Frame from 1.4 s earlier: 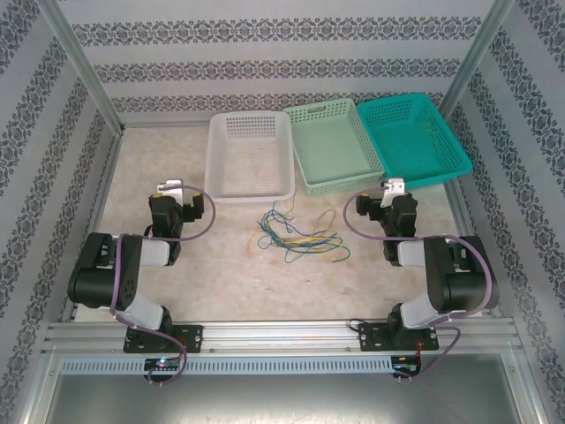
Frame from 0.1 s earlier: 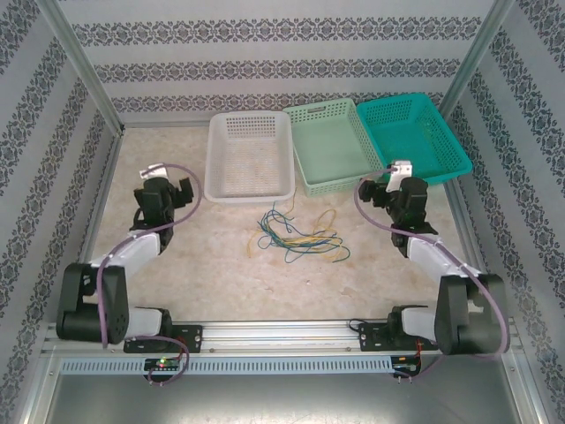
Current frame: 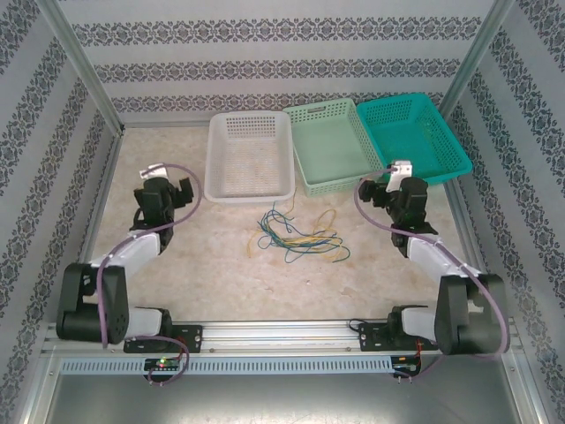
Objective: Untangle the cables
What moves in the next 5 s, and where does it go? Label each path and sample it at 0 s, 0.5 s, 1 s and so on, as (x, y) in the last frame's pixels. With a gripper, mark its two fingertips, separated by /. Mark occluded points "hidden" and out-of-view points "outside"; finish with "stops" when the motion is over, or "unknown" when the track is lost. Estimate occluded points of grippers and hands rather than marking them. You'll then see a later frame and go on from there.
white plastic basket: (250, 157) (250, 157) (250, 157) (249, 157) (246, 158) (237, 161) stops
yellow cable: (298, 234) (298, 234) (298, 234) (298, 234) (299, 232) (298, 226) (298, 220) (301, 218) (306, 218) (307, 215) (305, 212)
yellow cable: (299, 237) (299, 237) (299, 237) (299, 237) (299, 236) (296, 233) (301, 232) (305, 236) (309, 242) (312, 244) (314, 241)
blue cable: (295, 237) (295, 237) (295, 237) (295, 237) (295, 236) (296, 233) (299, 235) (302, 239) (305, 246) stops
green cable: (303, 241) (303, 241) (303, 241) (303, 241) (303, 241) (307, 238) (312, 242) (315, 247) (317, 254) (319, 255) (321, 250)
robot's left gripper: (150, 188)/(181, 181) (165, 171)/(193, 163) (199, 184)/(223, 180) (201, 183)/(210, 181) (194, 182)/(198, 181) (161, 183)/(168, 181) (199, 167)/(225, 172) (289, 204)/(304, 221) (308, 216)/(320, 228) (316, 215)/(316, 215) (319, 205)/(319, 205)
robot's right gripper: (366, 179)/(395, 179) (341, 181)/(363, 183) (322, 208)/(344, 209) (329, 236)/(348, 238) (338, 239)/(338, 239) (330, 210)/(330, 210) (323, 202)/(324, 202) (320, 191)/(321, 191) (316, 185)/(316, 185) (327, 189)/(349, 195) (337, 230)/(353, 244)

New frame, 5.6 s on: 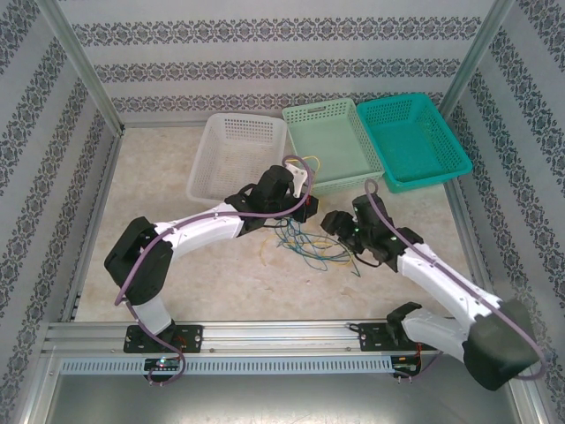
yellow cable: (305, 211) (305, 211) (305, 211) (309, 211) (306, 201) (283, 186) (276, 186) (275, 186) (281, 186) (291, 186) (307, 184)
yellow cable: (314, 241) (314, 241) (314, 241) (318, 244) (324, 242) (328, 233) (318, 232) (309, 235) (310, 234) stops
blue cable: (308, 244) (308, 244) (308, 244) (313, 242) (320, 241) (326, 239) (310, 236) (299, 239) (300, 239) (303, 239) (307, 241)
green cable: (321, 250) (321, 250) (321, 250) (327, 248) (332, 247) (335, 246) (322, 243) (309, 245) (309, 244) (311, 244) (316, 245)
robot's left gripper: (318, 204)/(318, 204) (319, 204)/(319, 204) (319, 204)/(319, 204) (321, 206)/(321, 206) (303, 186)/(303, 186) (281, 173)/(281, 173) (279, 174)/(279, 174) (289, 177)/(289, 177) (300, 178)/(300, 178) (290, 179)/(306, 175) (284, 199)/(304, 204)
robot's right gripper: (325, 224)/(338, 235) (326, 230)/(340, 243) (324, 235)/(331, 252) (328, 238)/(328, 238) (341, 249)/(342, 249) (345, 249)/(345, 250) (335, 238)/(350, 249) (312, 238)/(329, 242) (299, 226)/(318, 226) (304, 218)/(305, 218) (318, 219)/(318, 219)

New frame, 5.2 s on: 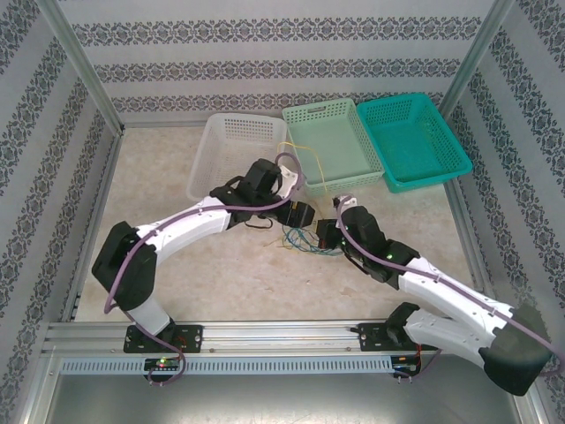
yellow cable: (313, 183) (328, 175) (347, 174) (361, 171) (353, 168) (342, 165) (352, 163) (368, 161) (357, 160) (347, 159) (358, 154)
yellow cable: (315, 235) (319, 235) (323, 237) (326, 238) stops
green cable: (318, 246) (327, 247) (329, 251) (332, 252) (333, 251) stops
robot's left gripper: (297, 209)/(313, 216) (307, 220)/(313, 224) (302, 225)/(303, 225) (294, 220)/(300, 222) (302, 208)/(316, 218) (325, 228)/(334, 239) (334, 230)/(334, 230) (337, 231)/(337, 231) (329, 226)/(336, 231) (307, 228)/(324, 240) (298, 222)/(317, 234)
robot's right gripper: (319, 223)/(319, 223) (332, 222)/(332, 222) (353, 222)/(354, 222) (366, 221)/(366, 221) (354, 217)/(354, 217) (345, 214)/(345, 214) (353, 211)/(354, 211) (353, 203)/(353, 203) (348, 191)/(348, 191) (358, 191)/(358, 191) (367, 193)/(367, 193)

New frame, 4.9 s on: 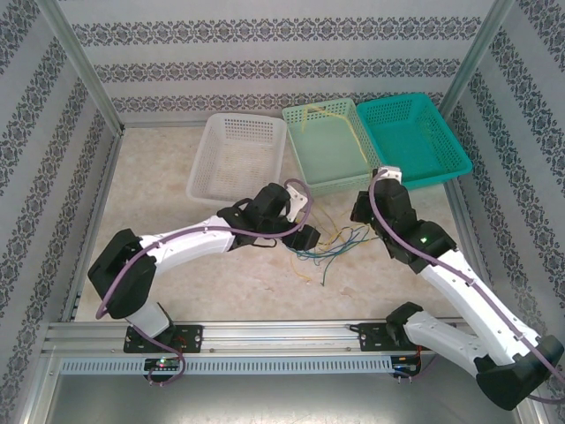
light green plastic basket: (333, 146) (333, 146) (333, 146) (333, 146) (333, 146) (333, 146) (333, 146) (333, 146) (328, 147) (320, 148) (314, 148)
teal plastic basket: (413, 141) (413, 141) (413, 141) (413, 141) (413, 141) (413, 141) (413, 141) (413, 141) (408, 147) (401, 156) (397, 161)
yellow cable: (353, 159) (371, 140) (362, 101) (357, 91) (356, 106) (393, 84) (399, 99) (392, 125) (382, 133) (370, 137) (369, 138)
robot's left gripper: (300, 224)/(317, 237) (285, 202)/(307, 215) (249, 193)/(276, 198) (223, 196)/(252, 195) (222, 199)/(251, 198) stops
robot's right gripper: (364, 195)/(364, 195) (378, 174)/(378, 174) (369, 128)/(370, 128) (361, 120)/(361, 120) (366, 124)/(366, 124) (419, 100)/(419, 100) (432, 109)/(432, 110) (407, 149)/(407, 149) (378, 169)/(378, 169) (366, 178)/(366, 178) (374, 161)/(374, 161)

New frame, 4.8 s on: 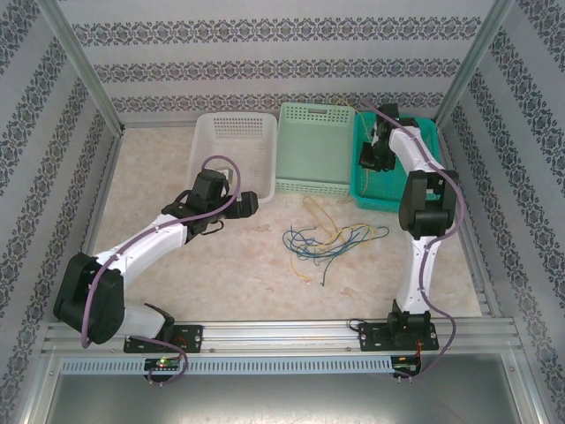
yellow cable: (362, 140) (382, 136) (396, 136) (400, 144) (402, 152) (397, 156) (395, 159) stops
robot's left gripper: (223, 202)/(252, 200) (223, 204)/(252, 202) (223, 204)/(252, 203) (224, 206)/(252, 203) (224, 207)/(252, 204) (226, 209)/(254, 206) (228, 210)/(255, 207) (236, 212)/(263, 212) (251, 213)/(276, 216) stops
robot's right gripper: (368, 169)/(368, 169) (396, 161)/(397, 161) (414, 151)/(415, 151) (427, 156)/(427, 156) (421, 170)/(421, 170) (411, 178)/(411, 178) (401, 171)/(423, 176) (360, 197)/(378, 201) (342, 220)/(354, 230) (336, 223)/(347, 235) (338, 230)/(339, 231)

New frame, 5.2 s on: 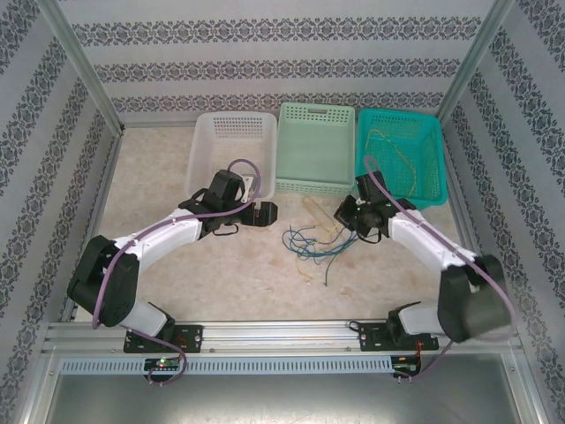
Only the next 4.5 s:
yellow cable: (328, 232) (326, 221) (325, 210) (325, 203) (329, 209) (336, 218) (343, 216) (349, 214) (356, 209) (364, 203)
green cable: (337, 247) (334, 244) (330, 240) (329, 238) (329, 241) (331, 244) (337, 244) stops
robot's left gripper: (248, 210)/(274, 213) (251, 207)/(277, 211) (281, 202)/(303, 215) (310, 193)/(320, 200) (318, 207)/(318, 207) (320, 208)/(332, 216) (314, 209)/(331, 218) (322, 233)/(334, 247) (338, 239)/(351, 255) (341, 249)/(342, 250)
robot's right gripper: (339, 218)/(339, 218) (332, 194)/(332, 194) (322, 176)/(322, 176) (322, 174)/(322, 174) (344, 194)/(344, 194) (380, 203)/(380, 203) (380, 200)/(380, 200) (391, 196)/(391, 196) (386, 194)/(386, 194) (390, 190)/(390, 191)

